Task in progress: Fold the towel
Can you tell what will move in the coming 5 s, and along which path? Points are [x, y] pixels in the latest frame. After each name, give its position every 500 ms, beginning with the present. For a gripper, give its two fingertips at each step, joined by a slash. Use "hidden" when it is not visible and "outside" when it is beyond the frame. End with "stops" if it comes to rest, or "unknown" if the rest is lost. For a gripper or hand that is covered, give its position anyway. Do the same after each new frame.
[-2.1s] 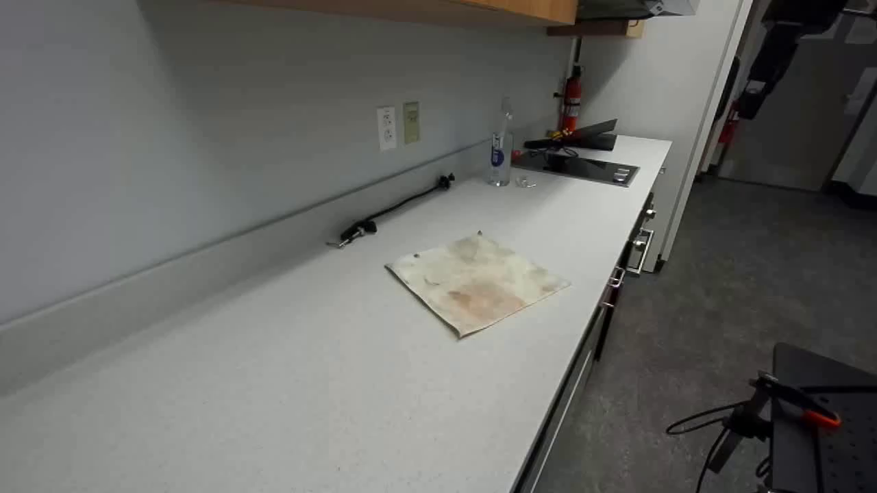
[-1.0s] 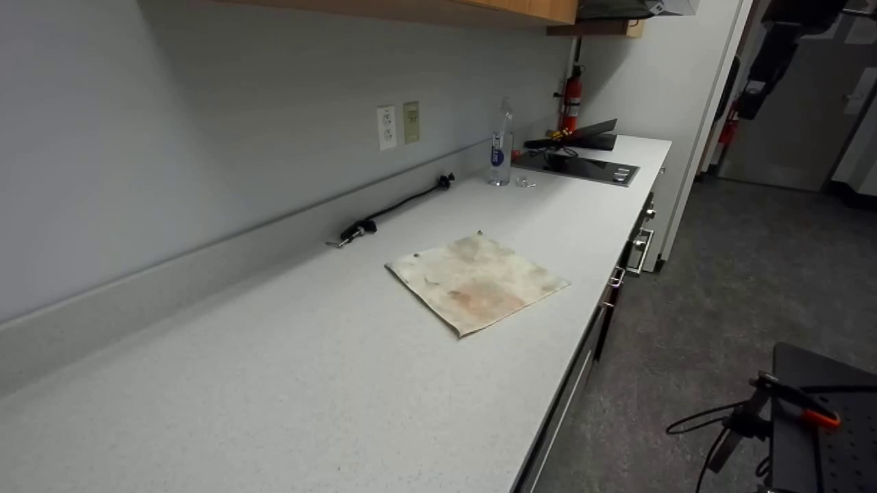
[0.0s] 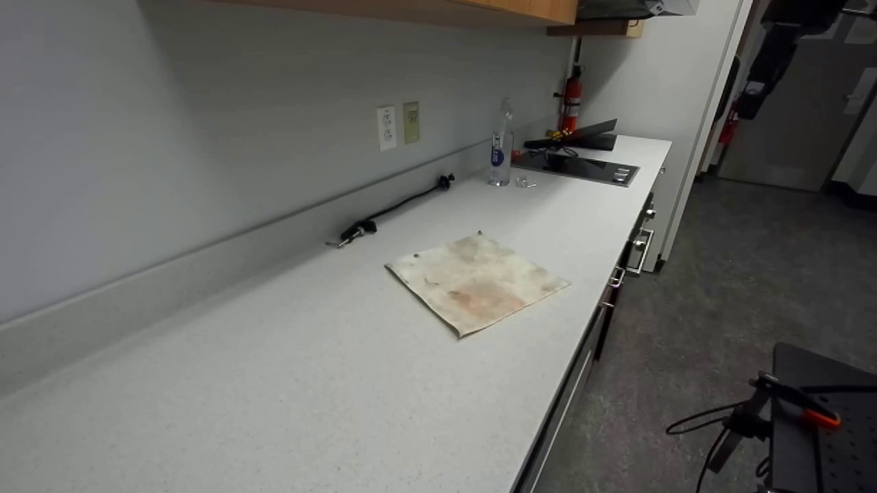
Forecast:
gripper: [747, 117]/[743, 113] [697, 105]/[689, 103] [652, 108]/[638, 108] [646, 115]/[631, 118] [608, 149]/[589, 156] [593, 164]/[573, 171] [589, 176]/[568, 180] [585, 205]/[561, 207] [591, 227]/[565, 228] [582, 244]/[556, 246] [570, 251]/[544, 254]

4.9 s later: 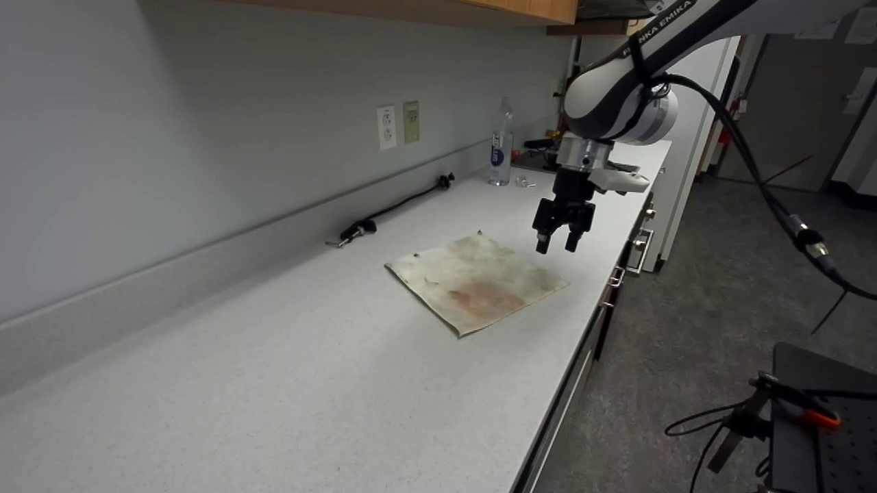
stained beige towel: [474, 281] [474, 281] [474, 281] [474, 281] [474, 281] [476, 280] [479, 278] [486, 277] [501, 273] [520, 266] [540, 259]
gripper: [570, 251]/[544, 253] [574, 251]/[549, 258] [568, 255]/[543, 264] [564, 257]/[539, 265] [558, 261]/[532, 270] [562, 275]/[534, 285] [559, 275]/[538, 282] [552, 277]/[548, 278] [560, 265]/[557, 266] [577, 242]/[574, 243] [590, 228]/[587, 229]

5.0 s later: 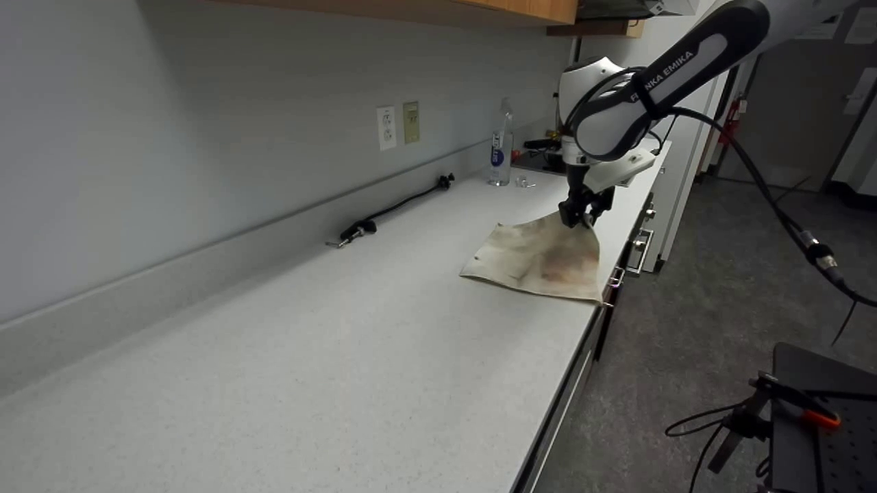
stained beige towel: [540, 259] [536, 260] [531, 262] [525, 265] [521, 267] stops
gripper: [590, 228]/[587, 229] [575, 230]/[573, 233] [547, 222]/[544, 224] [527, 230]/[525, 232] [518, 269]/[516, 271] [505, 263]/[503, 265] [497, 263]/[490, 271] [504, 253]/[487, 273] [503, 256]/[483, 277] [499, 260]/[479, 277] [488, 274]/[468, 291]

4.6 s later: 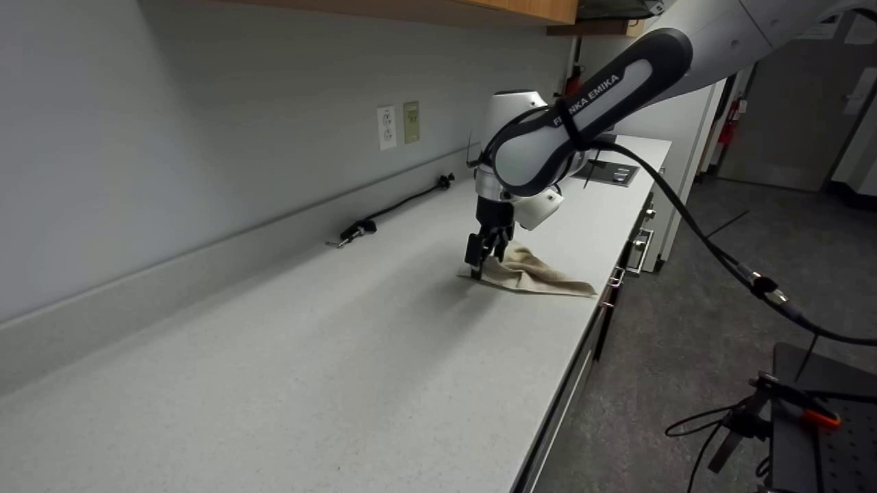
stained beige towel: [517, 268] [517, 268] [517, 268] [517, 268] [517, 268] [517, 268] [517, 268] [517, 266] [523, 265] [533, 265] [551, 269]
gripper: [497, 261]/[477, 278] [486, 277]/[466, 294] [481, 279]/[463, 299] [506, 269]/[490, 291] [537, 259]/[520, 281] [561, 265]/[542, 286] [574, 270]/[552, 291] [575, 274]/[556, 291] [572, 280]/[565, 286] [581, 281]/[580, 282] [620, 284]/[620, 285]

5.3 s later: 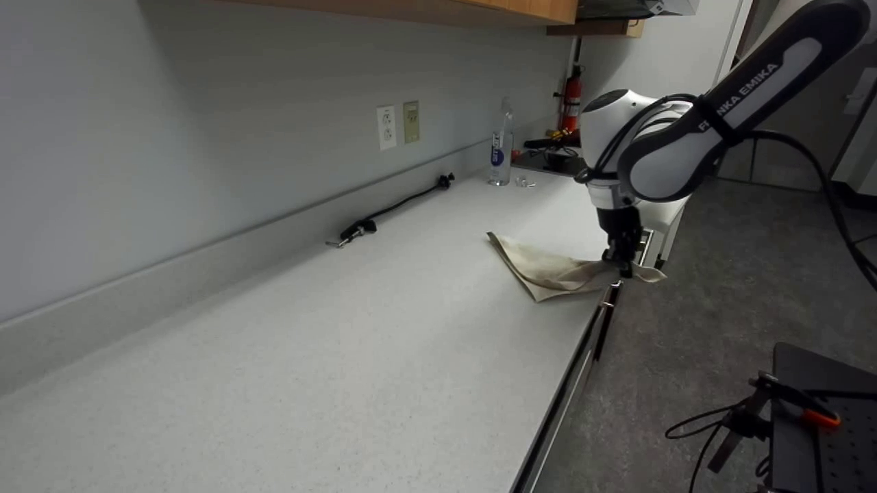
stained beige towel: [560, 271] [554, 262] [537, 254] [524, 251] [526, 259] [527, 267] [520, 262] [514, 259] stops
gripper: [628, 274]/[627, 275] [602, 236]/[601, 237] [561, 220]/[560, 220] [534, 209]/[533, 210] [538, 225]/[537, 226] [548, 259]/[547, 260] [529, 239]/[528, 240] [517, 236]/[512, 241] [523, 226]/[505, 243] [515, 218]/[492, 238] [513, 226]/[487, 243]

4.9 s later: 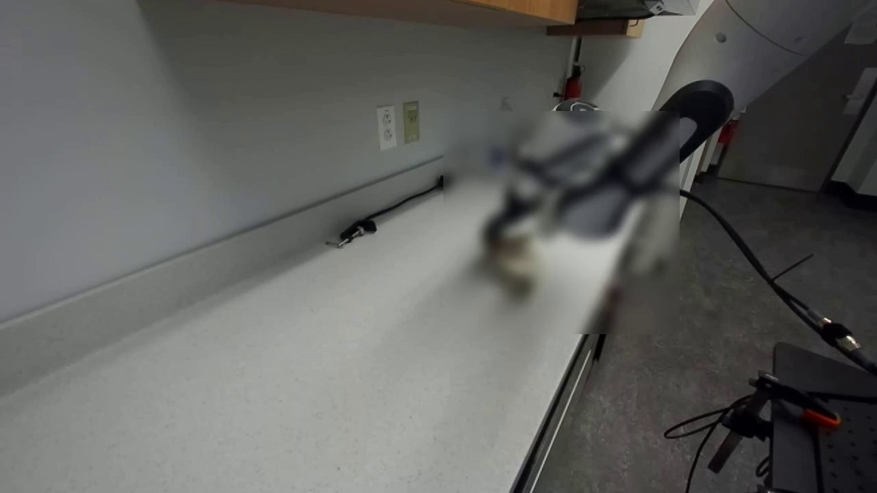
gripper: [512, 225]/[487, 242] [519, 234]/[496, 253] [519, 238]/[497, 257] [525, 225]/[502, 244] [532, 200]/[509, 219] [541, 221]/[529, 232] [547, 243]/[547, 244] [549, 254]/[549, 254] [536, 245]/[536, 245] [533, 240]/[533, 240] [520, 236]/[520, 236]

